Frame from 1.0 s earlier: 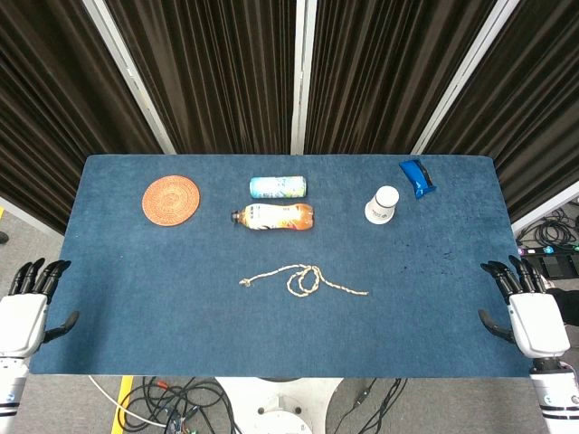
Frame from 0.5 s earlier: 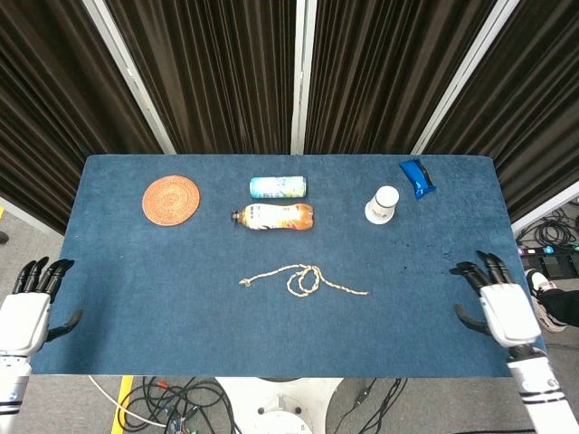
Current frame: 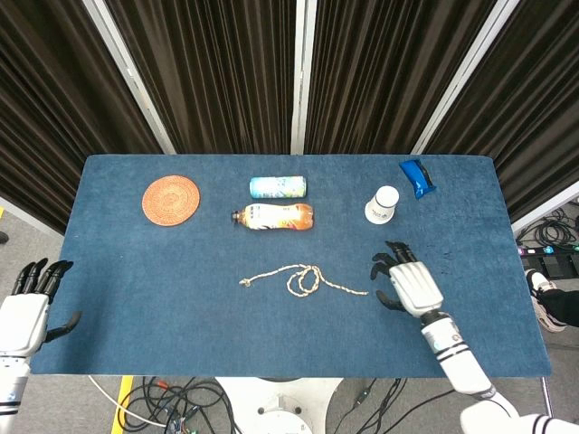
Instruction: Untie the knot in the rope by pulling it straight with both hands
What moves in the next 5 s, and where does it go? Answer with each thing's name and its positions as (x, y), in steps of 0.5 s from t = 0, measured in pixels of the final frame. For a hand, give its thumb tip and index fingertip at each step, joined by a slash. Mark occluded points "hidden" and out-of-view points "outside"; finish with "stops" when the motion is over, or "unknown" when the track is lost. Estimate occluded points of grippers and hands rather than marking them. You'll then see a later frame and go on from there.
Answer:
left hand: (80, 312)/(72, 262) (82, 314)/(76, 264) (81, 315)/(75, 266) (83, 314)/(78, 266) (139, 293)/(145, 252) (229, 282)/(242, 260) (251, 280)/(261, 264) (261, 278)/(265, 271) stops
right hand: (377, 291)/(372, 278) (355, 295)/(350, 284) (350, 292)/(347, 287) (354, 290)/(351, 286) (362, 276)/(358, 272) (366, 265)/(364, 260) stops

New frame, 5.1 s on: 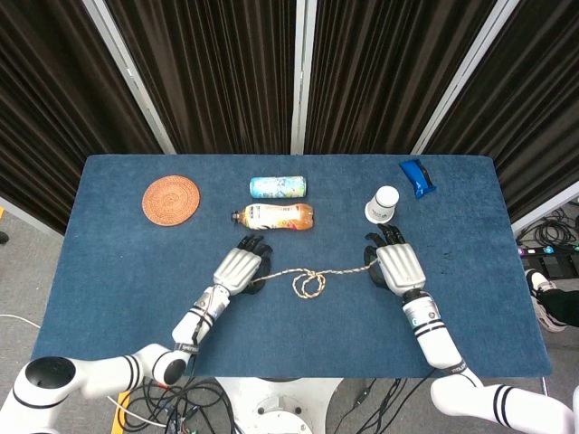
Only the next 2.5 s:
beige twisted rope: (310, 277) (313, 278) (299, 273) (294, 272) (295, 275) (293, 278)
left hand: (263, 280)/(267, 274) (260, 278)/(262, 272) (200, 265)/(203, 258) (169, 270)/(171, 264) (163, 277)/(165, 270) (163, 279)/(164, 273)
right hand: (369, 269)/(366, 264) (374, 269)/(371, 264) (404, 266)/(401, 261) (426, 269)/(424, 264) (432, 275)/(430, 269) (427, 277)/(425, 271)

